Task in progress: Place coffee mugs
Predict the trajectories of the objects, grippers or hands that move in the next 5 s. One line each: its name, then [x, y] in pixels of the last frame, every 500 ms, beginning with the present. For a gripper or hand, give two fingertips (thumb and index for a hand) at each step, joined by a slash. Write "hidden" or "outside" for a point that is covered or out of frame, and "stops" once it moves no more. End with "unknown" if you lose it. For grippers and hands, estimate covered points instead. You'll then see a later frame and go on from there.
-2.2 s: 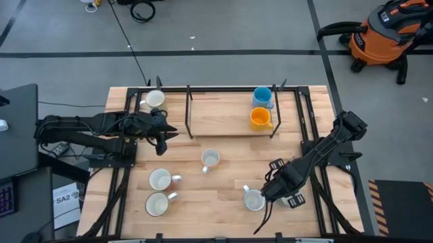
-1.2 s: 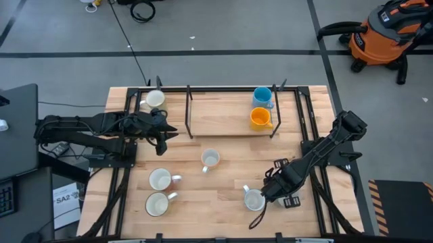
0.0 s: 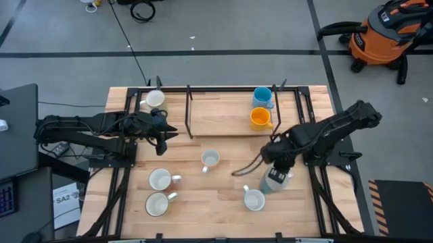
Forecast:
teal mug with white interior: [274, 181] [252, 161] [236, 121] [233, 104] [237, 103] [241, 101] stops
robot's right gripper: [280, 172]/[280, 172] [262, 154]/[262, 153] [243, 115]/[243, 115] [243, 96]/[243, 96] [246, 97]/[246, 97] [251, 97]/[251, 97] stops

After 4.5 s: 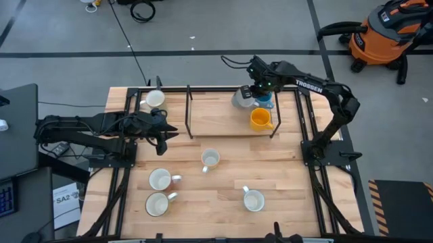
robot's right gripper: [252, 97]/[253, 97] [252, 99]/[253, 99] [251, 99]/[253, 99] [251, 99]/[252, 99] [250, 98]/[252, 98] [249, 97]/[251, 97] [248, 97]/[251, 96] [247, 97]/[252, 96] [248, 97]/[252, 96] [248, 96]/[252, 96] [249, 89]/[253, 88]

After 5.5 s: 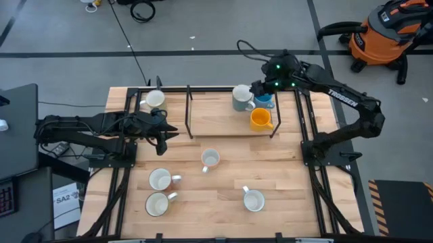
mustard mug with white interior: [159, 204] [159, 204] [159, 204] [159, 204] [159, 204] [158, 204] [158, 207] [178, 197] [202, 164] [220, 124] [221, 118]
robot's left gripper: [178, 129]/[179, 134] [174, 157]/[175, 159] [151, 191]/[154, 191] [143, 206]/[147, 207] [142, 209]/[146, 210] [144, 208]/[148, 209] [146, 208]/[147, 209] [167, 203]/[168, 204] [199, 138]/[200, 139] [216, 107]/[216, 108] [216, 110]/[216, 111]
robot's right gripper: [250, 91]/[253, 90] [241, 109]/[244, 106] [240, 118]/[242, 114] [239, 121]/[241, 116] [239, 121]/[241, 116] [239, 121]/[241, 116] [239, 121]/[241, 116] [239, 121]/[241, 116] [246, 119]/[247, 114] [258, 108]/[259, 103] [257, 108]/[259, 103]

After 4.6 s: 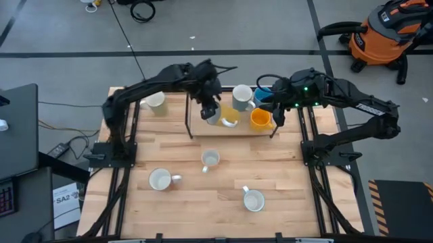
mustard mug with white interior: [223, 115] [220, 118] [220, 117] [223, 117] [226, 117] [227, 117] [227, 117] [227, 117] [233, 116] [239, 115] [239, 115]
robot's left gripper: [217, 107]/[217, 108] [216, 110]/[216, 112] [216, 110]/[217, 111] [218, 111]/[218, 113] [222, 108]/[223, 111] [227, 105]/[228, 109] [232, 97]/[233, 100] [205, 105]/[206, 108] [215, 116]/[215, 120] [227, 112]/[228, 116] [221, 111]/[222, 115]

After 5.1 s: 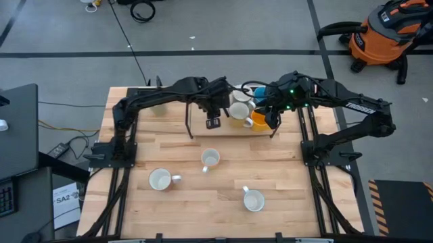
human hand: outside outside outside outside [124, 226]/[120, 211] [124, 227]/[116, 213] [126, 229]/[122, 215] [129, 228]/[125, 213] [132, 229]/[129, 215] [137, 229]/[134, 215] [133, 236]/[128, 226]
robot's left gripper: [219, 111]/[220, 115] [199, 96]/[199, 100] [173, 78]/[174, 81] [163, 68]/[164, 72] [160, 66]/[162, 74] [161, 75]/[162, 81] [151, 90]/[151, 96] [156, 88]/[156, 94] [161, 88]/[161, 94] [163, 91]/[164, 94] [160, 95]/[160, 96]

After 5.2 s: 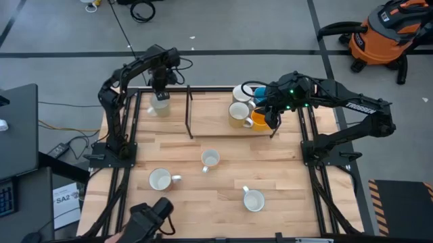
pale green mug: [160, 105] [164, 95] [177, 83] [189, 75] [203, 82] [216, 88] [218, 92] [219, 97] [219, 98] stops
robot's left gripper: [157, 95]/[157, 96] [159, 83]/[159, 84] [159, 69]/[160, 70] [178, 71]/[179, 71] [197, 78]/[198, 78] [205, 88]/[206, 88] [206, 91]/[207, 91] [208, 96]/[209, 96] [209, 98]/[211, 98] stops

